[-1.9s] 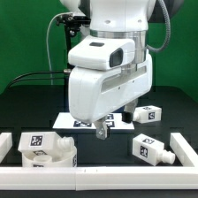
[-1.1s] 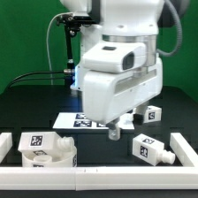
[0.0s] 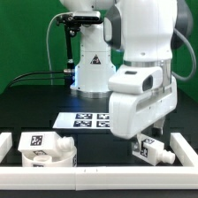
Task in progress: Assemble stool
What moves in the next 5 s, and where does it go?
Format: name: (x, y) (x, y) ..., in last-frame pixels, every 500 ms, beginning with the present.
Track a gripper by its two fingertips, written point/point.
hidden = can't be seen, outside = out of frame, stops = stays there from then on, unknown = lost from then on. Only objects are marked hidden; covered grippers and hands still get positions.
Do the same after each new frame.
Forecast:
white stool leg: (152, 150) (152, 150) (137, 134) (129, 127) (107, 119) (96, 126) stops
gripper: (139, 149)/(155, 137) (144, 151)/(153, 144) (127, 133)/(135, 128) (121, 125)/(130, 121) (100, 119)/(110, 116) (88, 124)/(98, 121) (79, 118)/(99, 110) (72, 107)/(93, 98) (70, 120)/(88, 110) (57, 126)/(73, 112) (44, 128)/(61, 112)

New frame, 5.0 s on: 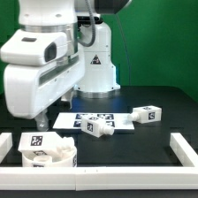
white stool leg: (45, 144) (45, 144) (45, 144) (47, 143) (49, 131) (49, 118) (47, 111) (43, 109) (43, 117) (42, 126) (42, 127)
gripper: (44, 128)/(61, 112) (36, 144)/(53, 125) (34, 154)/(50, 134) (34, 156)/(51, 137) (40, 145)/(48, 136) (39, 117)/(46, 109) (40, 118)/(47, 111) (34, 116)/(38, 108) (37, 123)/(41, 116) (37, 132)/(42, 124) (37, 122)/(47, 108)

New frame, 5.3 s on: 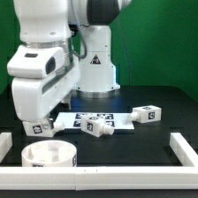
round white stool seat: (49, 158) (49, 158) (49, 158) (49, 158) (65, 158) (85, 159) (109, 159) (138, 159) (149, 159) (158, 159) (159, 159)
gripper: (48, 128)/(62, 113) (52, 135)/(67, 119) (52, 148)/(63, 133) (51, 153)/(60, 140) (62, 146)/(63, 145) (100, 146)/(100, 146) (105, 146)/(105, 146) (131, 147)/(130, 147) (140, 146)/(139, 146) (149, 148)/(149, 147) (154, 134)/(146, 125)

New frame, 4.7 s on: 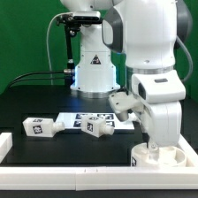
gripper: (150, 148)/(148, 145) (153, 130)/(144, 120) (152, 130)/(141, 118) (148, 114)/(139, 104) (149, 113)/(141, 103) (148, 110)/(141, 100) (146, 114)/(142, 102) (149, 120)/(145, 108) (148, 120)/(146, 113) (139, 121)/(143, 115) (138, 120)/(146, 116)

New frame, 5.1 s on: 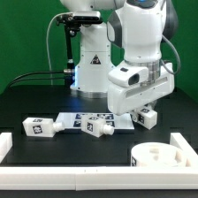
white stool leg: (145, 117) (146, 119) (146, 119) (145, 120) (145, 120) (145, 120) (145, 120) (145, 120) (149, 119) (150, 99) (154, 93)
gripper: (140, 120)/(149, 116) (140, 121)/(152, 120) (133, 118)/(158, 116) (132, 113)/(158, 109) (139, 113)/(165, 110) (136, 113)/(162, 109) (136, 116)/(162, 112) (137, 119)/(162, 115) (143, 118)/(156, 116) (143, 98)/(156, 96) (141, 99)/(154, 96)

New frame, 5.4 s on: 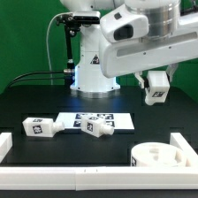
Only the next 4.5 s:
white stool leg: (157, 88) (156, 101) (156, 114) (155, 127) (161, 131) (168, 135) (166, 137) (165, 138) (165, 138) (164, 139)
round white stool seat: (159, 159) (159, 159) (159, 159) (159, 159) (159, 159) (159, 159) (159, 159) (158, 157) (157, 156) (155, 157)
gripper: (147, 87)/(163, 83) (150, 100)/(167, 96) (154, 110)/(172, 106) (140, 125)/(159, 119) (147, 127)/(165, 121) (154, 132)/(173, 127) (155, 135)/(174, 130) (152, 138)/(170, 133) (155, 137)/(173, 133) (154, 138)/(172, 134)

